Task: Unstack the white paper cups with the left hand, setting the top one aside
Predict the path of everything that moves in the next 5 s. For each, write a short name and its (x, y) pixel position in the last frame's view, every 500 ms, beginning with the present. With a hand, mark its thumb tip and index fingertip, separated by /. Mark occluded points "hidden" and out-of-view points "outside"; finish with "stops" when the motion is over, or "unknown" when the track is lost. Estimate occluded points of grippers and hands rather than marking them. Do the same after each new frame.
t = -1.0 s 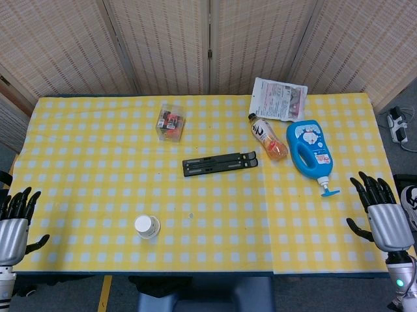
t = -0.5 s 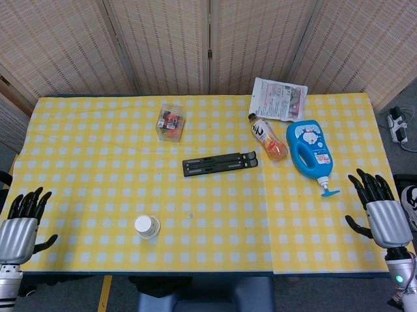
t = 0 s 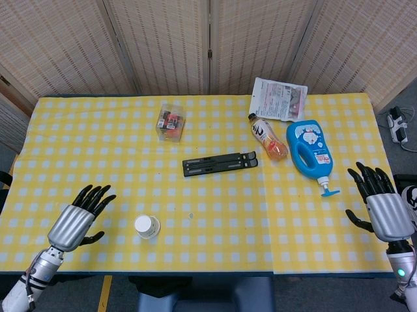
white paper cup: (147, 226) (147, 226) (147, 226) (147, 226) (147, 226) (147, 226) (145, 223) (137, 219) (120, 216) (112, 222) (121, 225)
left robot hand: (104, 233)/(115, 196) (133, 236)/(153, 212) (137, 234)/(157, 213) (138, 233)/(156, 214) (139, 231)/(155, 214) (138, 230)/(153, 214) (135, 228)/(149, 213) (127, 225)/(140, 208) (109, 223)/(121, 205) (103, 228)/(114, 211) (111, 231)/(122, 214)
right robot hand: (347, 210)/(348, 169) (352, 209)/(356, 168) stops

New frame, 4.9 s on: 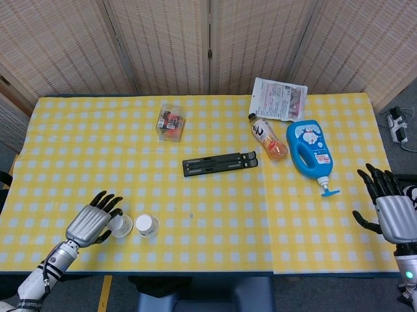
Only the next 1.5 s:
left robot hand: (111, 231)/(122, 214) (114, 230)/(125, 213) (113, 232)/(129, 207) (87, 207)/(93, 174)

